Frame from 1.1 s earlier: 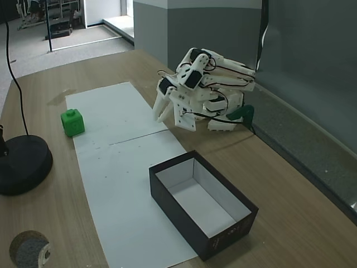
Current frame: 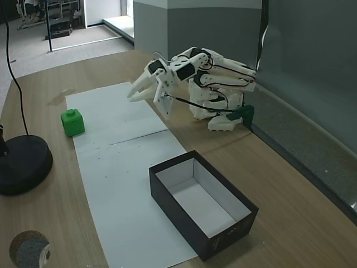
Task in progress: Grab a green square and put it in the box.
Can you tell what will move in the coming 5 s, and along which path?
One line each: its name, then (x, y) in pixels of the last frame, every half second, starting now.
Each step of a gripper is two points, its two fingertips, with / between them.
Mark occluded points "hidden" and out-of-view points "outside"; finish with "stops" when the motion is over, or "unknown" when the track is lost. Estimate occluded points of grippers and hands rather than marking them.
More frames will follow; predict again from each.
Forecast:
green block: (73, 123) (73, 123) (73, 123) (73, 123) (72, 123) (72, 123) (72, 123) (73, 123) (73, 123) (112, 119) (177, 112)
gripper: (129, 100)/(129, 99) (120, 76)/(108, 56) (98, 93)/(76, 86) (77, 107)/(56, 103) (78, 116)/(57, 113) (80, 112)/(58, 109) (83, 113)/(61, 111) (82, 125)/(62, 123) (81, 126)/(66, 125) (67, 106)/(50, 102) (180, 96)/(176, 91)

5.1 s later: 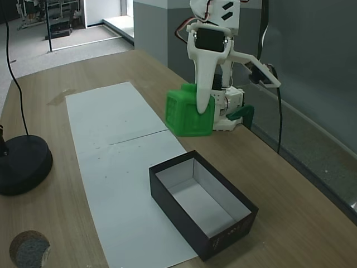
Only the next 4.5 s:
green block: (190, 111) (190, 143) (214, 156) (209, 158) (202, 175) (221, 216) stops
gripper: (200, 114)/(200, 115) (202, 140)/(200, 147) (221, 149)/(225, 160) (217, 152)/(221, 162) (205, 148)/(205, 164) (176, 127)/(175, 128) (147, 23)/(146, 23) (141, 40)/(141, 40) (128, 97)/(128, 96) (148, 122)/(148, 122)

